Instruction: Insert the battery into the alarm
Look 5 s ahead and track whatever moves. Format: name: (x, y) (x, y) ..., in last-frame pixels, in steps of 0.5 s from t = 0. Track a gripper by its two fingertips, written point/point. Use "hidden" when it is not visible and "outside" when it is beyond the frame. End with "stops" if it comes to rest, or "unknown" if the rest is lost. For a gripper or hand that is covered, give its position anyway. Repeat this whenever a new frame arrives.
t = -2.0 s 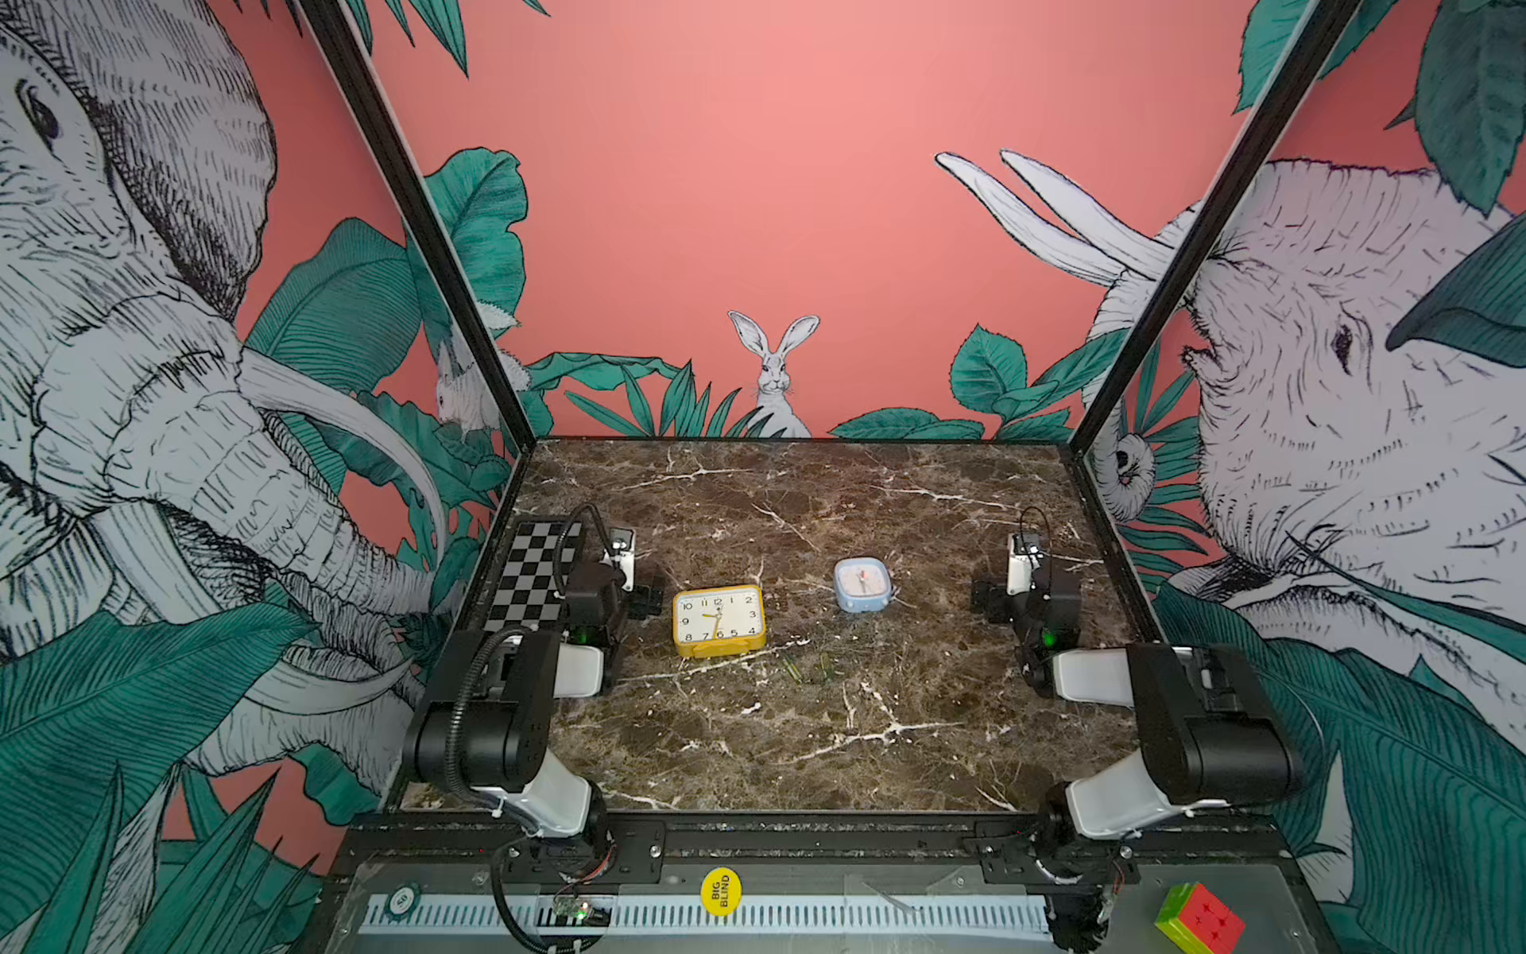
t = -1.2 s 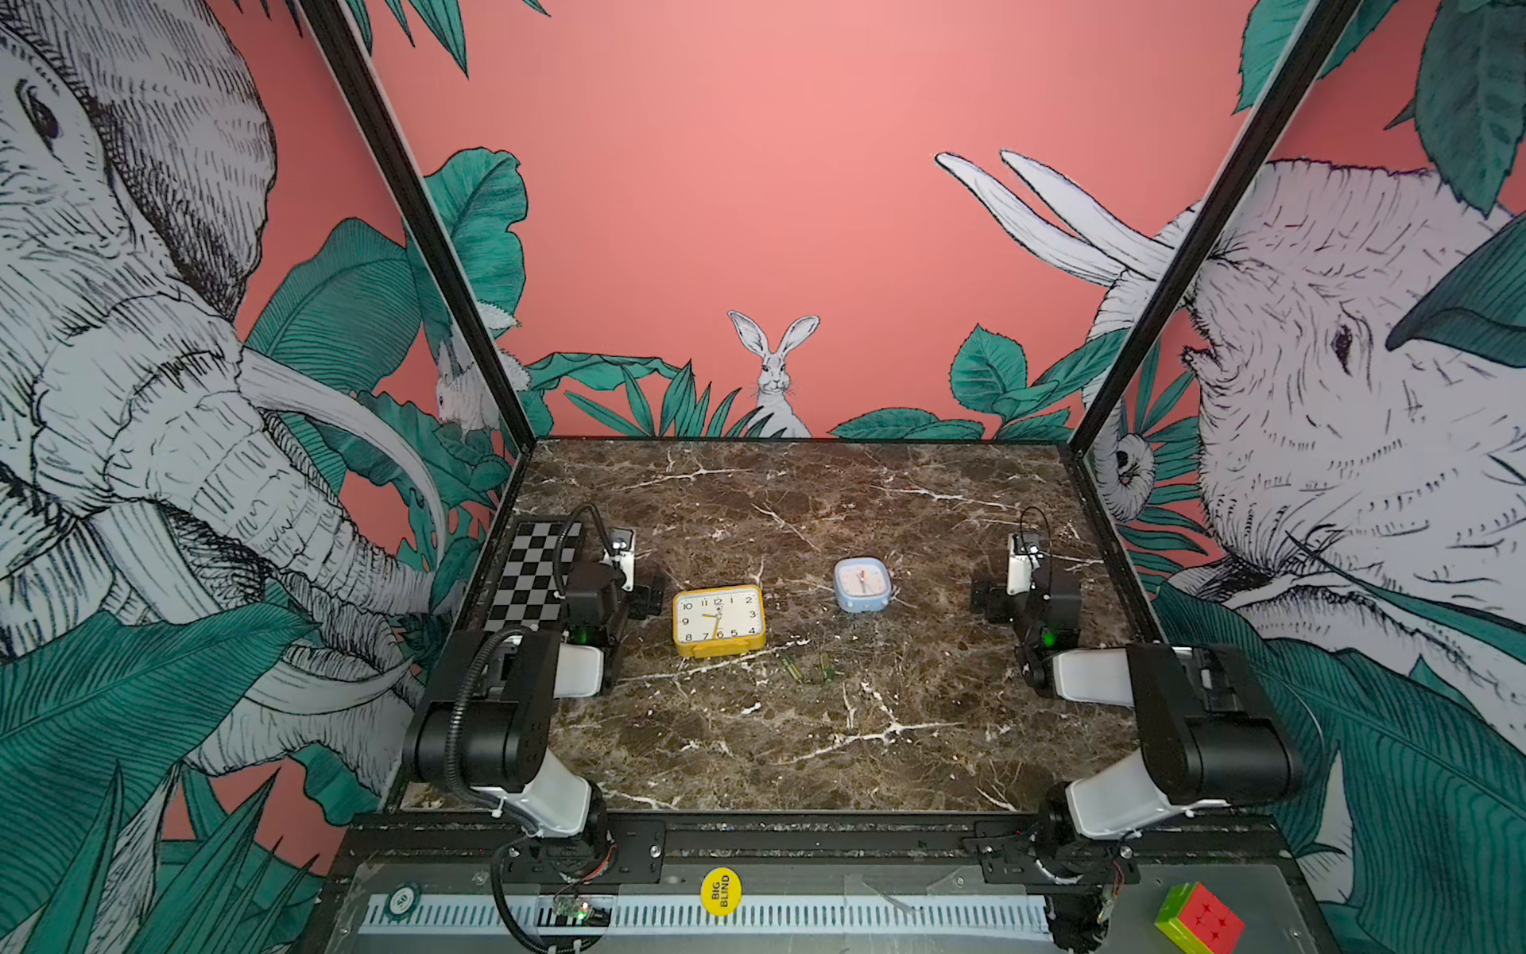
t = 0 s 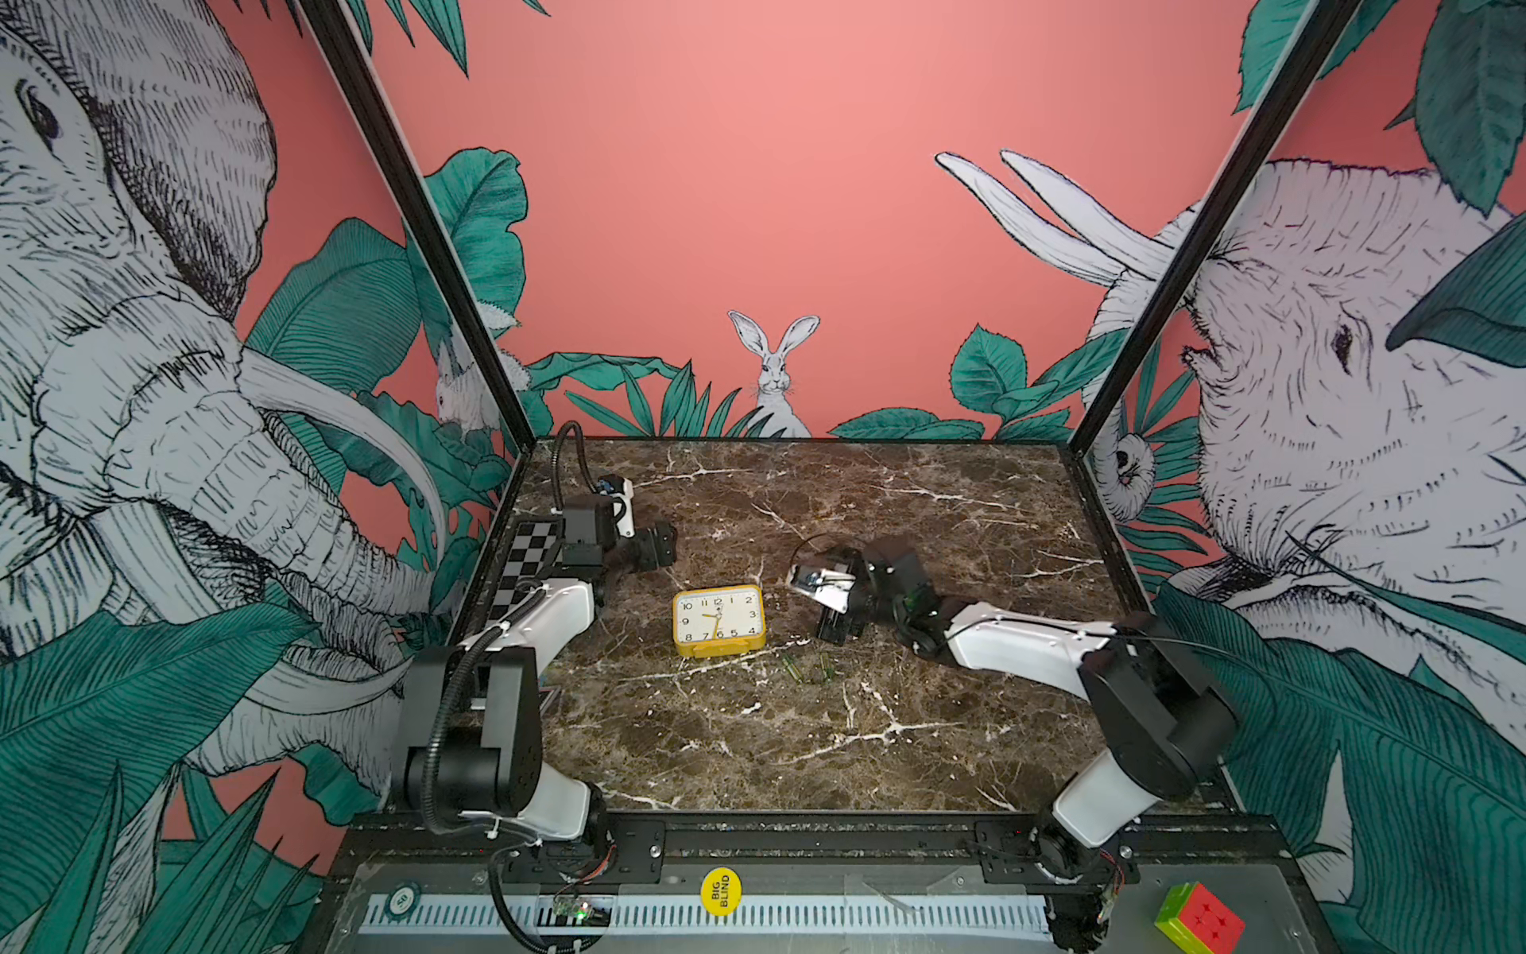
yellow alarm clock: (718, 620) (718, 620) (718, 604) (718, 589) (728, 581) (730, 580) (730, 580) (733, 581) (736, 582) stops
robot's left gripper: (631, 542)/(675, 534) (656, 568)/(695, 557) (675, 574)/(712, 565) (688, 580)/(724, 571) (701, 586)/(734, 574) (677, 568)/(686, 566) (695, 588)/(695, 588) (705, 591)/(705, 591) stops
robot's right gripper: (796, 619)/(813, 564) (754, 657)/(754, 599) (741, 635)/(749, 580) (750, 588)/(770, 540) (767, 568)/(794, 527) (795, 551)/(803, 544) (774, 573)/(775, 573) (762, 579)/(762, 578) (773, 589)/(773, 589) stops

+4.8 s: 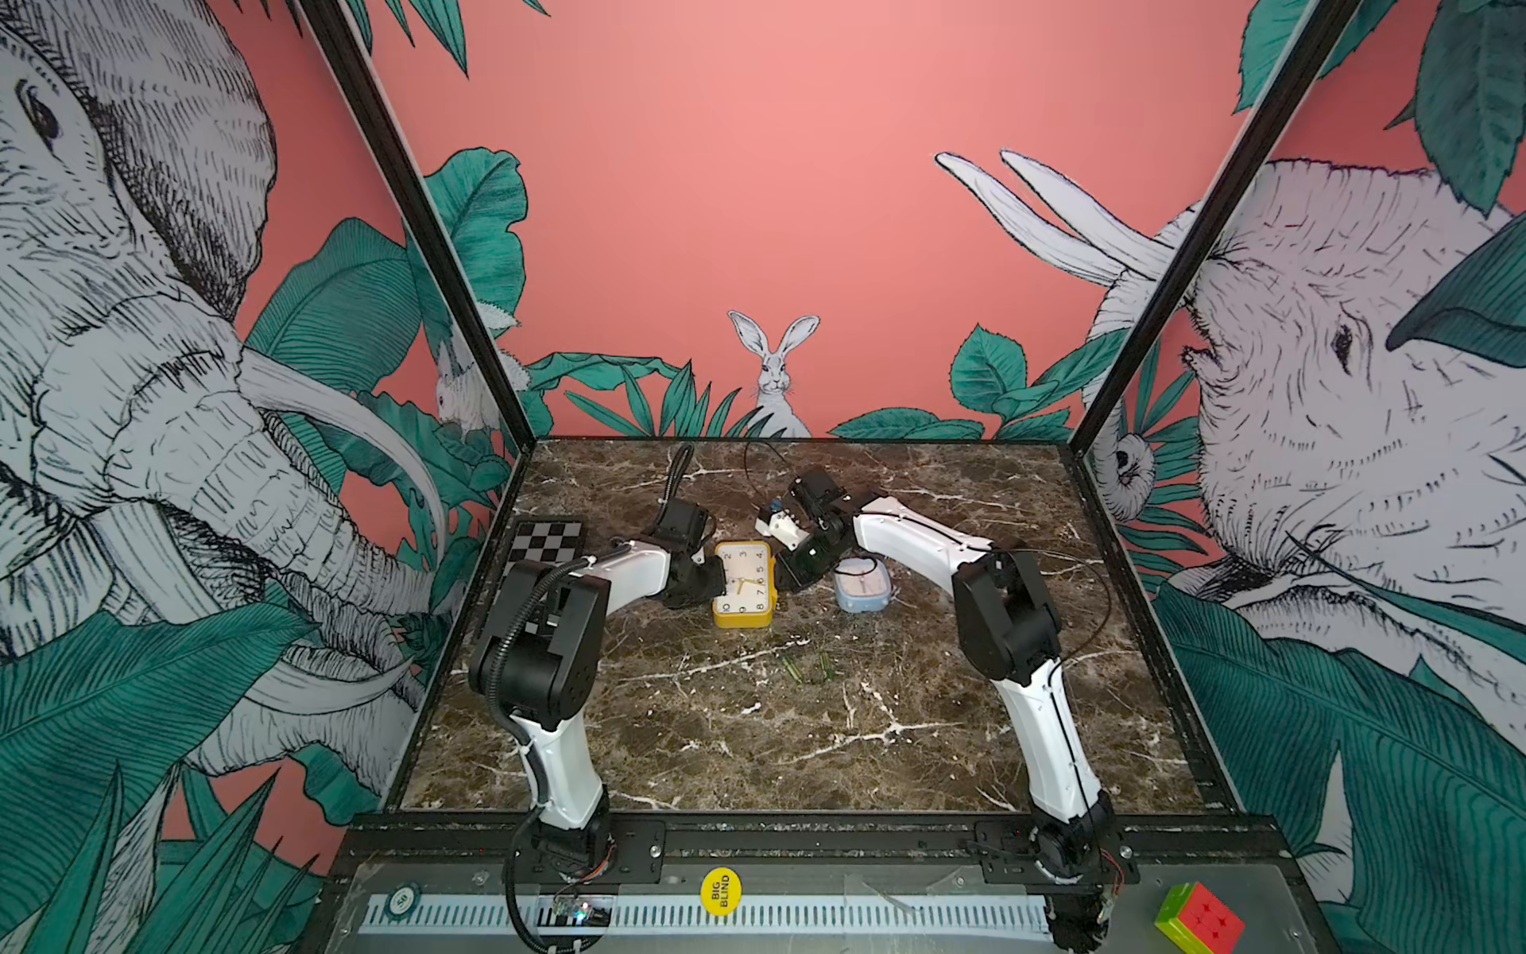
robot's left gripper: (715, 594)/(715, 594) (717, 594)/(717, 594) (718, 595)/(718, 595) (718, 596)/(718, 596) (741, 594)/(741, 594) (740, 598)/(740, 598) (711, 582)/(721, 580) (692, 554)/(711, 552) (687, 562)/(707, 560) (669, 561)/(689, 557) (659, 560)/(678, 553)
robot's right gripper: (774, 589)/(775, 589) (779, 594)/(779, 594) (777, 598)/(777, 598) (773, 582)/(773, 582) (751, 569)/(751, 569) (754, 570)/(754, 570) (751, 551)/(776, 540) (742, 558)/(773, 546) (745, 564)/(765, 556) (744, 573)/(757, 560) (741, 606)/(743, 586)

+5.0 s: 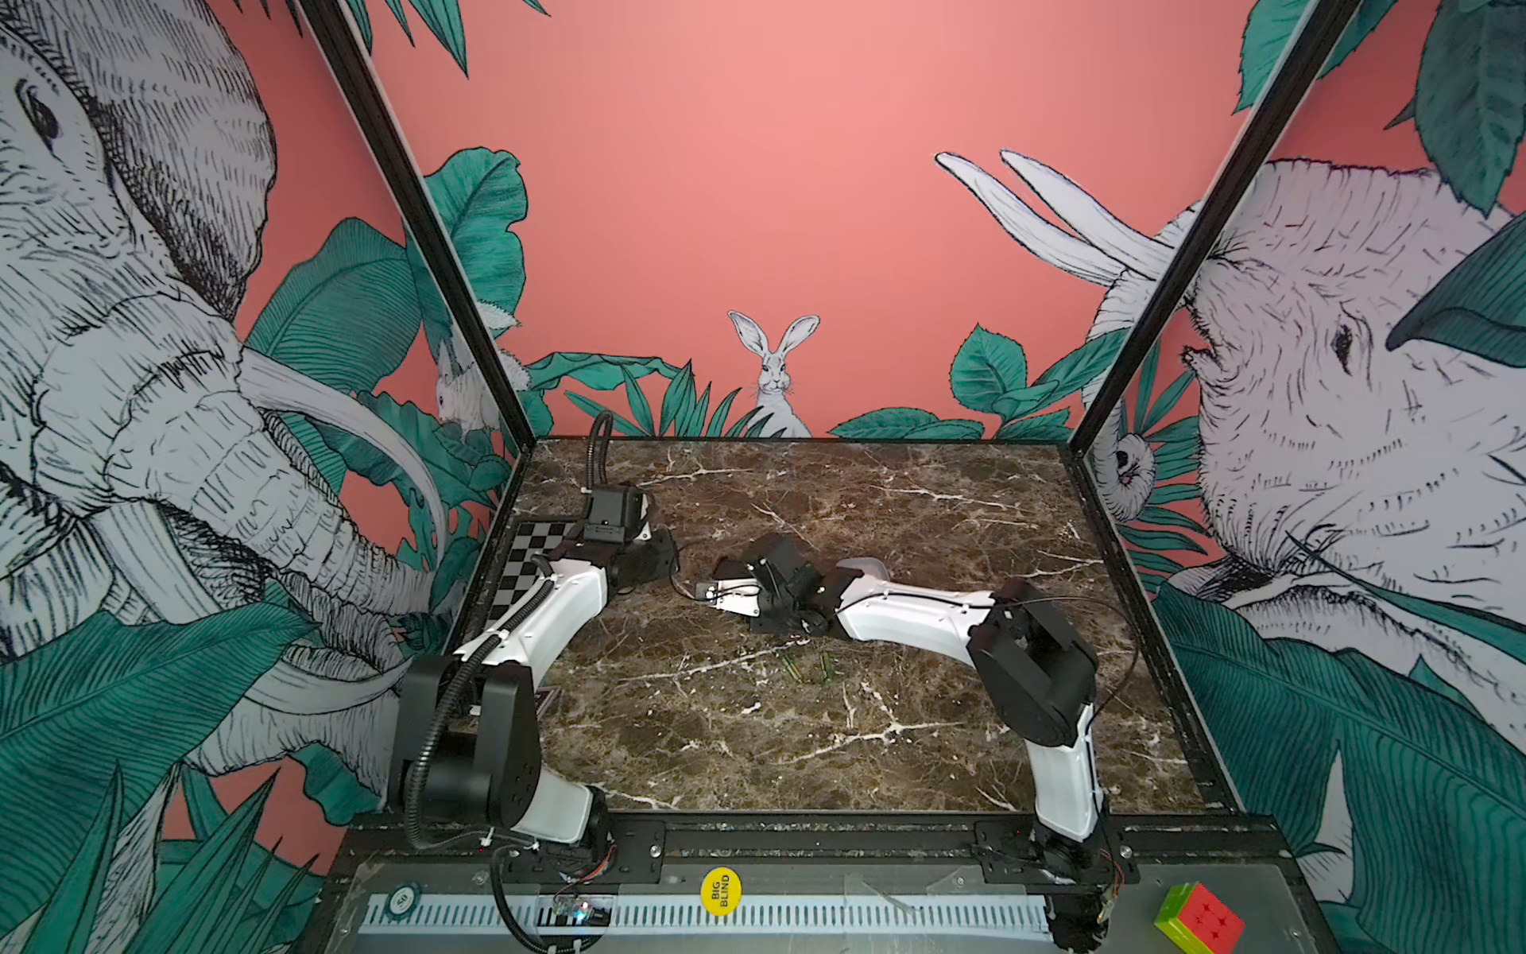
robot's left gripper: (659, 560)/(678, 553) (667, 564)/(685, 558) (687, 547)/(708, 541) (718, 532)/(742, 528) (728, 548)/(750, 544) (740, 578)/(762, 575) (752, 593)/(774, 589) (733, 543)/(754, 540) (735, 550)/(755, 545) stops
robot's right gripper: (741, 606)/(743, 586) (743, 622)/(743, 586) (745, 627)/(755, 571) (763, 622)/(781, 570) (773, 593)/(799, 548) (799, 571)/(831, 533) (812, 558)/(844, 529) (786, 524)/(804, 521) (771, 557)/(785, 556) stops

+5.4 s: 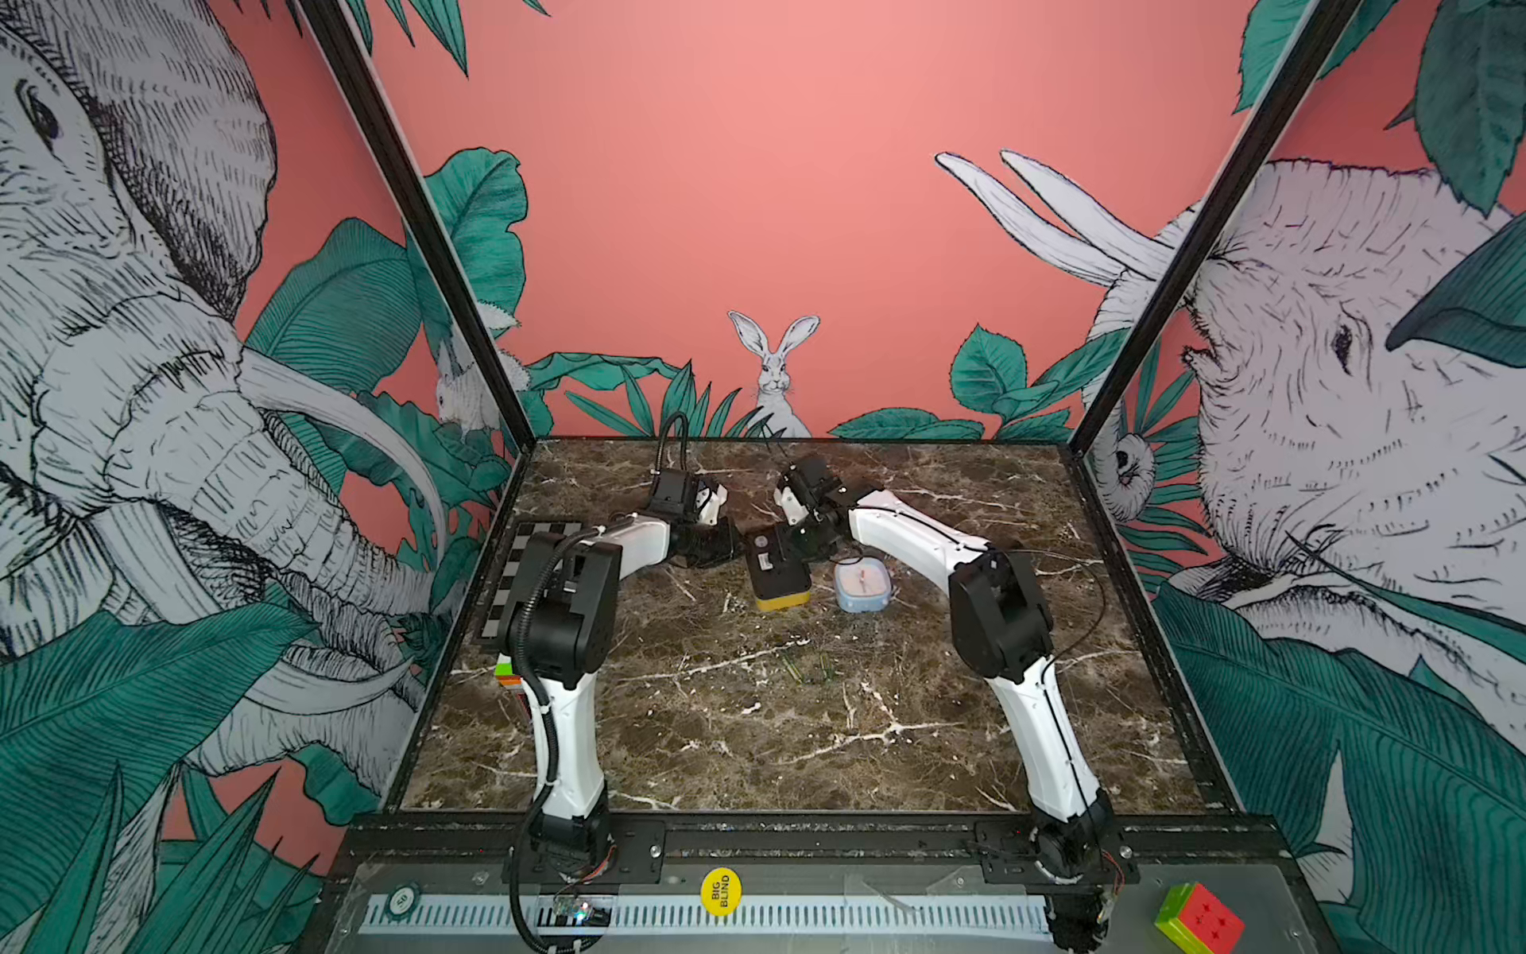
robot's left gripper: (745, 552)/(752, 549) (745, 548)/(752, 546) (743, 545)/(749, 542) (740, 542)/(746, 540) (739, 542)/(745, 540) (743, 543)/(748, 541) (744, 544)/(750, 542) (744, 545)/(750, 544) (744, 571)/(753, 567) (753, 582)/(761, 579) (753, 583)/(761, 580)

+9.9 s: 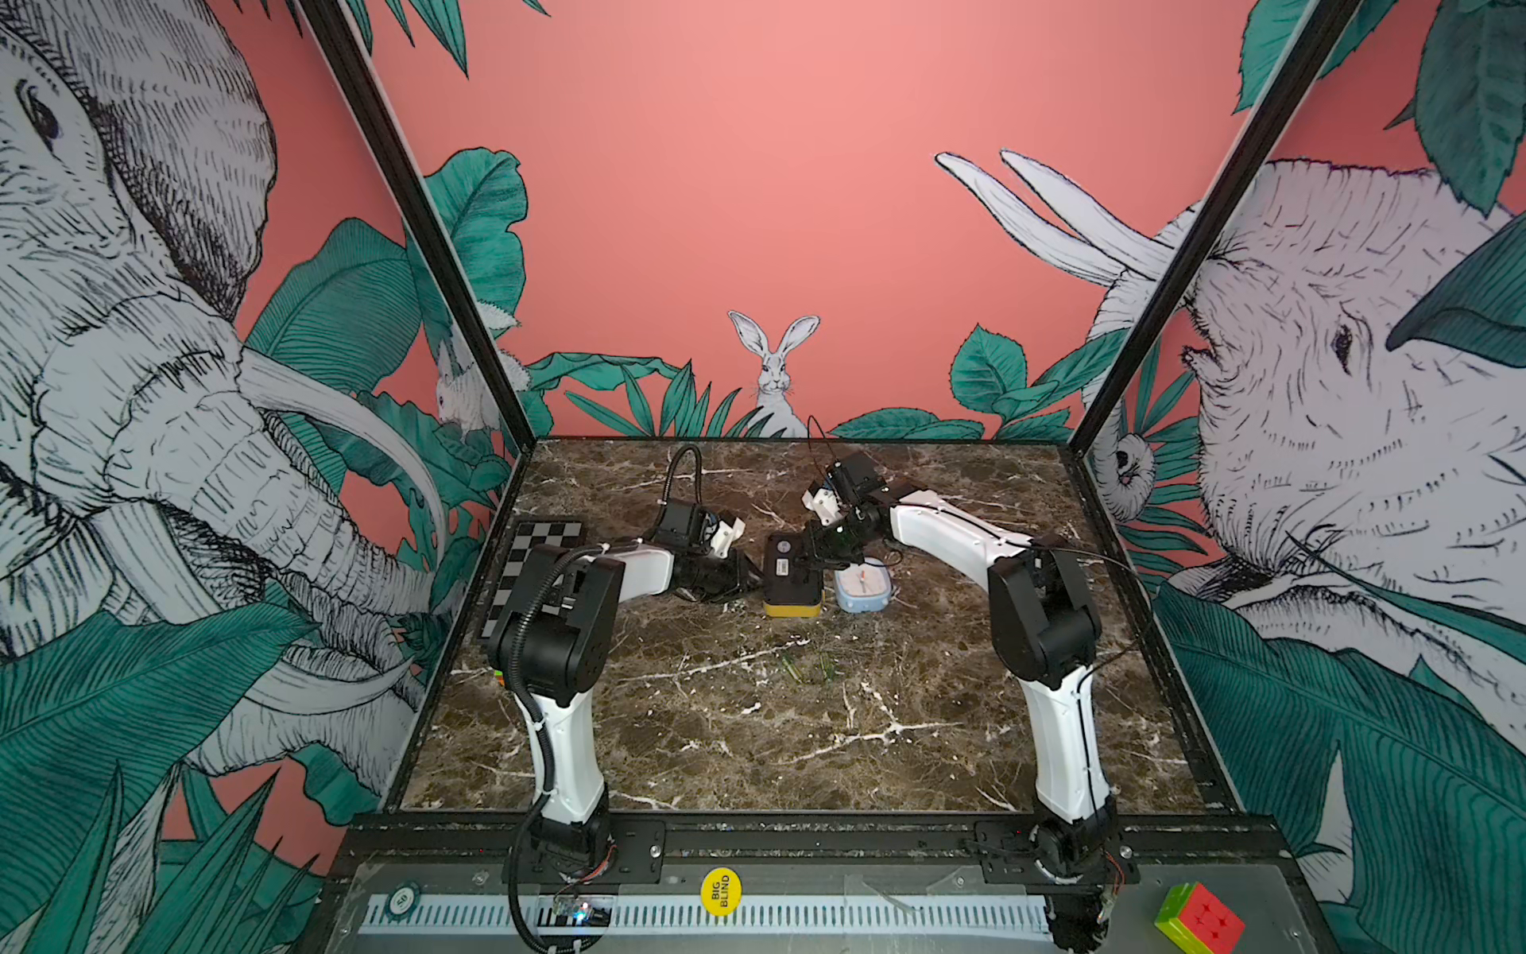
robot's right gripper: (793, 564)/(804, 566) (791, 568)/(802, 570) (790, 568)/(795, 568) (792, 570)/(792, 570) (781, 571)/(782, 571) (781, 560)/(790, 560) (780, 574)/(789, 572) (783, 576)/(788, 574) (784, 575)/(785, 575) (803, 531)/(803, 531) (844, 531)/(845, 531)

